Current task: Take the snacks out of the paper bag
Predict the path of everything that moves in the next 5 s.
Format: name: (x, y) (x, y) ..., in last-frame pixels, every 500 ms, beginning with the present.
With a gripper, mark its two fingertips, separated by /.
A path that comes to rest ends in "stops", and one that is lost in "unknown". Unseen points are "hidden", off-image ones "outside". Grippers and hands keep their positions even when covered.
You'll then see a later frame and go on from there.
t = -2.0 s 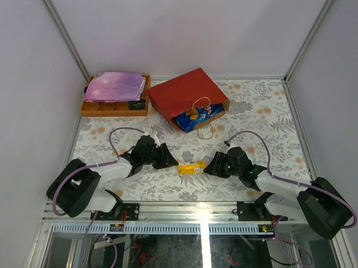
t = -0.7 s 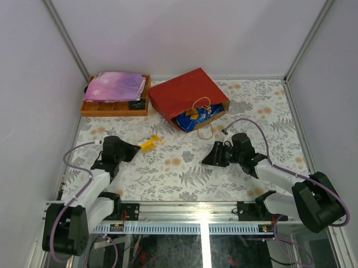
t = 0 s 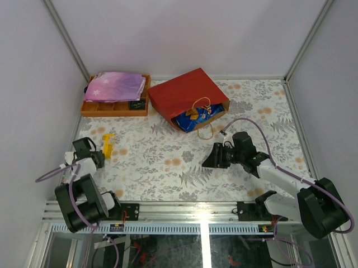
yellow snack bar: (107, 146) (91, 139) (93, 127) stops
blue Doritos bag: (195, 114) (195, 114) (195, 114) (195, 114) (195, 114) (195, 114) (195, 114) (195, 114) (194, 114) (202, 135) (209, 154)
robot's left gripper: (102, 158)/(102, 158) (88, 150)/(88, 150) (87, 137)/(87, 137) (86, 145)/(85, 127) (126, 136)/(136, 123) (142, 153)/(157, 145) (143, 157)/(158, 151) (145, 160)/(160, 154) (145, 162)/(160, 156) (146, 161)/(161, 156) (152, 157)/(168, 153)
robot's right gripper: (202, 165)/(207, 165) (208, 163)/(213, 164) (210, 163)/(216, 165) (208, 159)/(218, 161) (204, 130)/(213, 134) (213, 116)/(219, 122) (211, 112)/(216, 118) (208, 107)/(212, 112) (209, 109)/(209, 109) (218, 126)/(218, 126) (228, 155)/(240, 161)

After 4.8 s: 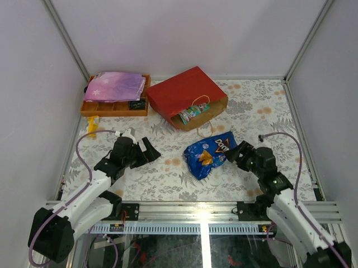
blue Doritos bag: (209, 154) (210, 154) (211, 154) (197, 152) (192, 151) stops
robot's left gripper: (145, 160)/(160, 154) (175, 163)/(185, 162) (182, 159)/(187, 159) (164, 149)/(164, 149) (162, 149)/(162, 149) (160, 148)/(160, 148) (157, 148)/(157, 148) (154, 119)/(155, 119) (140, 133)/(157, 130) (143, 148)/(158, 145) (147, 152)/(159, 148)
robot's right gripper: (224, 153)/(235, 158) (228, 151)/(240, 157) (235, 135)/(244, 142) (227, 136)/(234, 142) (223, 142)/(227, 145) (216, 154)/(220, 156) (215, 153)/(215, 153) (220, 127)/(220, 127) (222, 148)/(232, 149) (220, 147)/(228, 149) (218, 141)/(222, 143)

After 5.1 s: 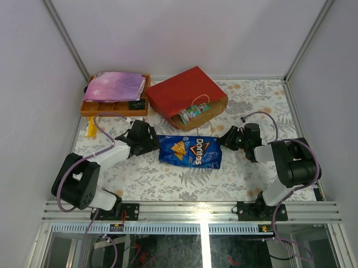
blue Doritos bag: (190, 151) (190, 151) (211, 144) (214, 145) (216, 145) (209, 145) (199, 146) (197, 156) stops
robot's left gripper: (147, 150)/(159, 146) (155, 139)/(155, 139) (148, 134)/(160, 129) (168, 145)/(181, 141) (186, 141)/(187, 141) (178, 141)/(178, 141) (161, 132)/(161, 132) (144, 143)/(163, 139) (181, 155)/(186, 155) (170, 156)/(176, 154) (153, 160)/(159, 158)
robot's right gripper: (217, 141)/(220, 142) (220, 141)/(220, 141) (224, 132)/(224, 132) (236, 139)/(236, 139) (241, 137)/(241, 137) (240, 142)/(240, 142) (236, 135)/(236, 135) (225, 146)/(234, 148) (214, 155)/(214, 155) (210, 158)/(210, 158) (214, 156)/(214, 156)

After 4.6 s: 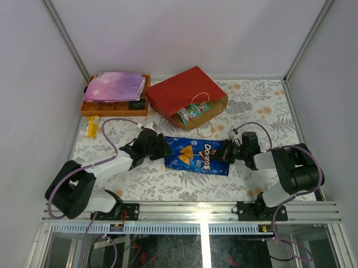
robot's left gripper: (163, 154)/(171, 152) (154, 166)/(158, 165) (165, 165)/(170, 164) (171, 165)/(176, 164) (175, 158)/(181, 157) (164, 159)/(169, 158) (169, 168)/(173, 167) (173, 167)/(177, 166) (177, 157)/(179, 157) (174, 156)/(174, 156) (163, 164)/(171, 162)

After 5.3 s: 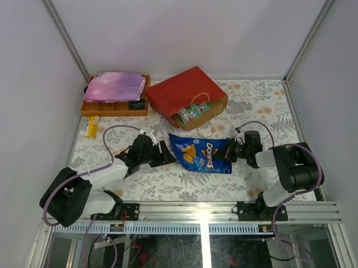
robot's left gripper: (167, 162)/(176, 160) (175, 158)/(185, 156) (178, 156)/(186, 154) (189, 157)/(190, 156) (179, 150)/(179, 150) (157, 151)/(162, 148) (163, 170)/(174, 164) (181, 156)/(185, 149) (186, 150)/(185, 142) (187, 144)/(182, 137) (172, 139)/(179, 135)

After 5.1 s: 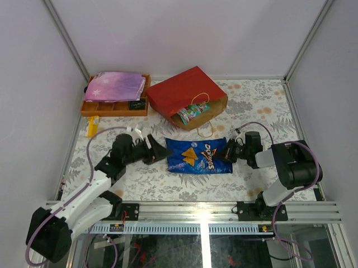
robot's left gripper: (167, 156)/(173, 153) (164, 174)/(166, 172) (170, 169)/(172, 167) (171, 165)/(173, 164) (171, 164)/(172, 163) (164, 166)/(166, 165) (166, 166)/(167, 164) (166, 168)/(168, 166) (170, 169)/(171, 167) (171, 167)/(171, 167) (166, 170)/(166, 170)

